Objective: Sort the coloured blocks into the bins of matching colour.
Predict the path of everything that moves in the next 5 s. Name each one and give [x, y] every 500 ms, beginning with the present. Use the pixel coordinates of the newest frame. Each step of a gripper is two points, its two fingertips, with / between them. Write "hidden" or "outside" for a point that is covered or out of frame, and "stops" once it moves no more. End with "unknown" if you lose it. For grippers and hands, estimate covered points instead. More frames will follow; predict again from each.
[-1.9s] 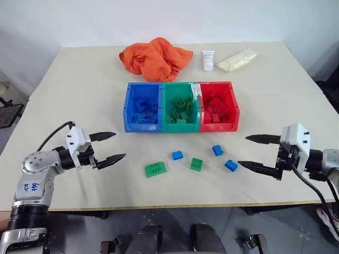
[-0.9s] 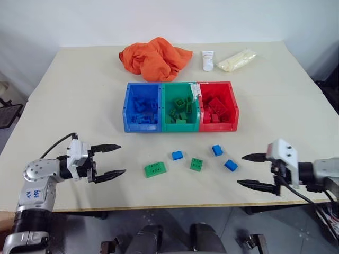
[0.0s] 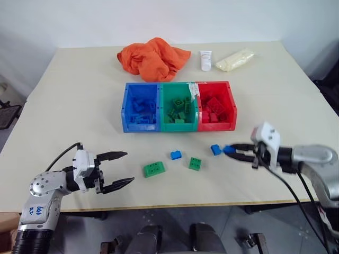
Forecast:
small blue block: [229, 150] [176, 112] [135, 105] [138, 106] [141, 105] [141, 105] [141, 105] [140, 106] [138, 106] stops
small blue block: [216, 150] [211, 149] hidden [211, 149] [214, 149] [214, 149] [214, 149] [194, 123] [163, 108] [132, 113] [134, 112]
small blue block: [176, 155] [172, 155] [170, 156] [172, 156] [174, 155] [174, 155] [174, 155] [173, 155] [171, 155] stops
left gripper: [128, 153]/[135, 178] [127, 147]/[136, 171] [126, 141]/[136, 164] [126, 137]/[136, 160] [131, 133]/[139, 156] [133, 135]/[141, 158] [131, 138]/[139, 161] [129, 138]/[138, 161] [128, 137]/[138, 159] [126, 138]/[137, 160] [131, 136]/[139, 159]
right gripper: [229, 146]/[225, 153] [178, 107]/[172, 117] [136, 90]/[126, 105] [157, 93]/[150, 116] [239, 134]/[229, 154] [223, 138]/[214, 156] [215, 142]/[209, 155] [196, 118]/[189, 129] [167, 95]/[157, 111] [138, 85]/[126, 107] [203, 126]/[197, 148]

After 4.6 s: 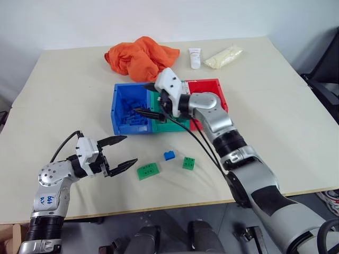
square green block: [189, 163] [190, 163] [190, 163] [193, 163] [193, 147] [178, 123] [172, 111] [178, 111] [177, 111] [178, 111] [175, 111]
small blue block: [169, 156] [171, 155] [171, 155] [174, 155] [174, 155] [171, 156] [169, 155] [174, 155] [173, 155] [174, 155] [164, 130]
left gripper: [127, 137]/[138, 159] [132, 136]/[140, 159] [131, 143]/[137, 167] [126, 149]/[134, 173] [126, 145]/[135, 170] [131, 140]/[140, 165] [134, 138]/[142, 163] [133, 137]/[140, 162] [131, 141]/[139, 165] [129, 148]/[138, 173] [129, 147]/[138, 172]
right gripper: [144, 86]/[133, 110] [218, 136]/[213, 158] [216, 144]/[213, 168] [193, 152]/[192, 173] [186, 141]/[184, 155] [180, 103]/[172, 120] [187, 89]/[178, 113] [218, 132]/[214, 156] [206, 141]/[204, 163] [175, 148]/[176, 166] [161, 125]/[160, 137]

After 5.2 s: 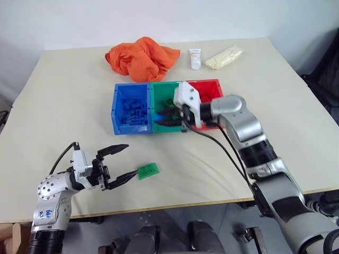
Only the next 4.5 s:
small blue block: [136, 106] [129, 107] [129, 107] [132, 106] [138, 105] [140, 105] [142, 105] [146, 104] hidden hidden
small blue block: [132, 113] [126, 114] [126, 114] [129, 113] [135, 112] [137, 112] [139, 112] [143, 111] hidden hidden
square green block: [173, 111] [166, 111] [166, 111] [170, 111] [175, 111] [177, 111] [179, 111] [182, 111] [180, 111] [179, 112]
small blue block: [159, 117] [132, 94] [136, 115] [138, 115] [144, 115] [146, 114] [148, 114] [151, 113] hidden hidden
long curved green block: [148, 171] [144, 173] [144, 173] [145, 172] [149, 170] [151, 170] [155, 156] [163, 131] [176, 107] [169, 108]
left gripper: [129, 146]/[138, 170] [128, 143]/[138, 167] [127, 142]/[138, 165] [109, 158]/[122, 181] [95, 172]/[109, 197] [137, 155]/[147, 178] [155, 144]/[162, 161] [165, 124]/[173, 134] [179, 94]/[191, 106] [176, 95]/[189, 118]
right gripper: [157, 112]/[155, 122] [133, 87]/[127, 98] [138, 80]/[131, 106] [193, 122]/[194, 147] [209, 133]/[211, 156] [210, 136]/[211, 161] [220, 135]/[217, 160] [229, 134]/[222, 158] [233, 134]/[224, 158] [232, 131]/[223, 155]

